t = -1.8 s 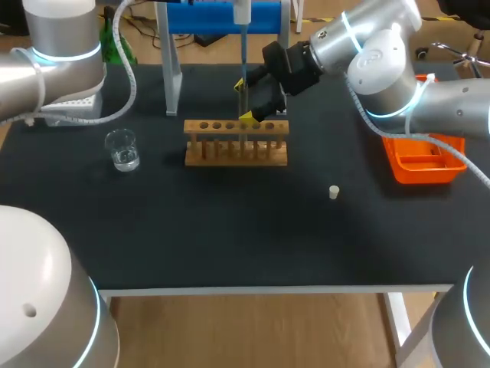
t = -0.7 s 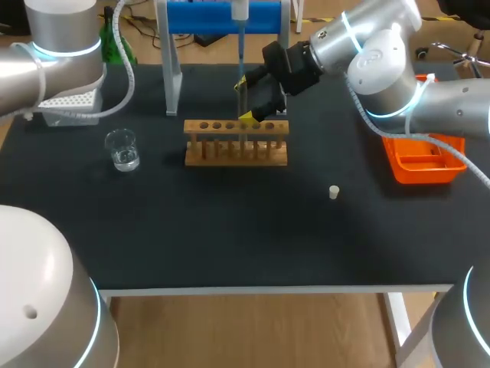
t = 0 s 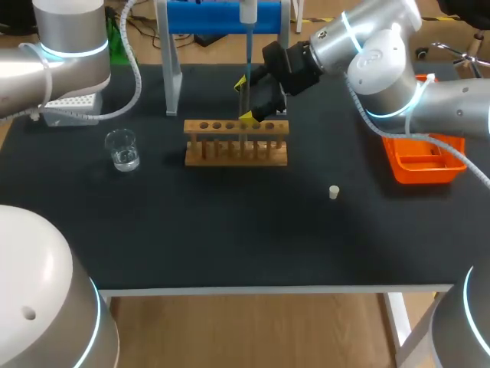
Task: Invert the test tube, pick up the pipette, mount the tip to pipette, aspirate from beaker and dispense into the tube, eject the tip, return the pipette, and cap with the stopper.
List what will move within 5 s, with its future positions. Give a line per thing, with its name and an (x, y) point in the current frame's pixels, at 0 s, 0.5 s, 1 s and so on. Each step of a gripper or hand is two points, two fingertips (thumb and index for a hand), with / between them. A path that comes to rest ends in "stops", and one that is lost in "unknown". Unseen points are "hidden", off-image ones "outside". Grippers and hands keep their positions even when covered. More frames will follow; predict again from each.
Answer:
white pipette with blue tip: (248, 6) (245, 11) (240, 14) (239, 19) (238, 23) (238, 25) (237, 28) (237, 31) (237, 33) stops
robot's left gripper: outside outside outside outside outside/(246, 3) outside/(246, 6) (244, 3)/(245, 9) (243, 5)/(244, 11) (243, 8)/(244, 14) (243, 10)/(244, 15) (244, 13)/(246, 19)

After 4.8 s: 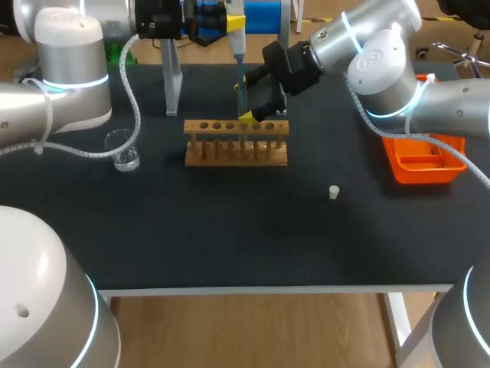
robot's right gripper: (239, 120)/(234, 93) (239, 120)/(234, 93) (239, 120)/(234, 93) (239, 120)/(234, 93) (239, 120)/(234, 93) (248, 112)/(245, 84) (276, 95)/(274, 65) (295, 71)/(298, 41) (294, 49)/(298, 21) outside outside

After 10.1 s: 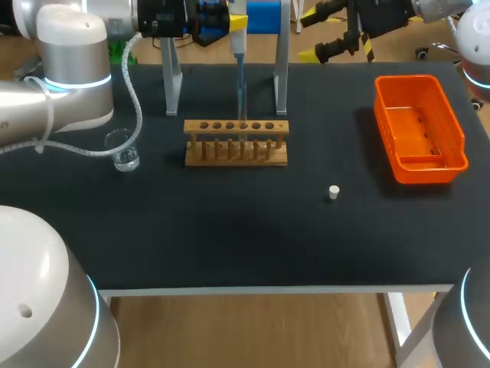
robot's right gripper: (297, 57)/(297, 26) (295, 59)/(296, 28) (290, 99)/(284, 69) (272, 114)/(263, 86) (255, 118)/(248, 92) (247, 127)/(243, 100) (244, 127)/(240, 100) (244, 126)/(240, 99) (247, 122)/(244, 95) (242, 121)/(238, 94) (241, 122)/(237, 94)

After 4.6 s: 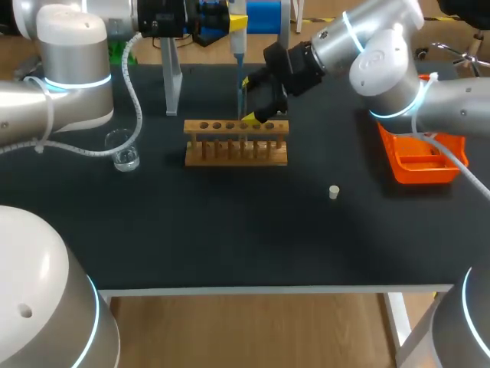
white pipette with blue tip: (239, 36) (241, 34) (243, 32) (243, 31) (242, 29) (242, 28) (243, 24) (243, 21) (243, 17) (242, 12) (243, 6)
robot's left gripper: (246, 12)/(247, 18) (247, 11)/(248, 18) (251, 7)/(253, 14) (251, 6)/(253, 13) (250, 4)/(252, 11) (250, 2)/(252, 10) (251, 1)/(253, 8) outside/(253, 2) outside outside outside

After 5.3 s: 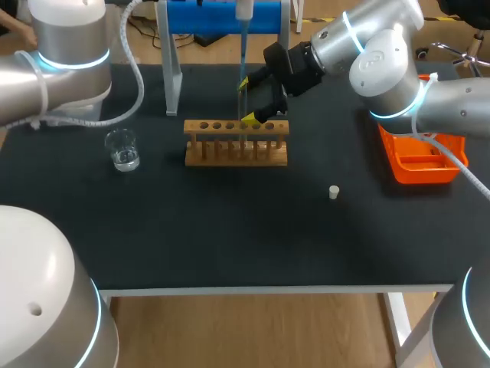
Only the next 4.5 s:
white pipette with blue tip: (244, 3) (237, 21) (227, 61) (221, 100) (230, 112) (233, 116) (239, 117) stops
green bag: hidden hidden hidden hidden (52, 71) (121, 68) (107, 57) (71, 46) (61, 34) (139, 25)
human hand: (40, 39)/(36, 46) outside outside outside (54, 38)/(51, 46) (114, 32)/(109, 40) (103, 14)/(100, 23) (59, 2)/(55, 7) outside outside
robot's left gripper: outside outside (218, 17)/(220, 27) (230, 79)/(232, 90) (238, 90)/(240, 101) (242, 92)/(244, 102) (249, 93)/(251, 101) stops
robot's right gripper: (241, 122)/(237, 94) (241, 122)/(237, 94) (241, 122)/(237, 94) (241, 122)/(237, 94) (241, 122)/(237, 94) (241, 122)/(237, 94) (241, 122)/(237, 94) (241, 122)/(237, 94) (254, 115)/(252, 88) (280, 123)/(275, 92)

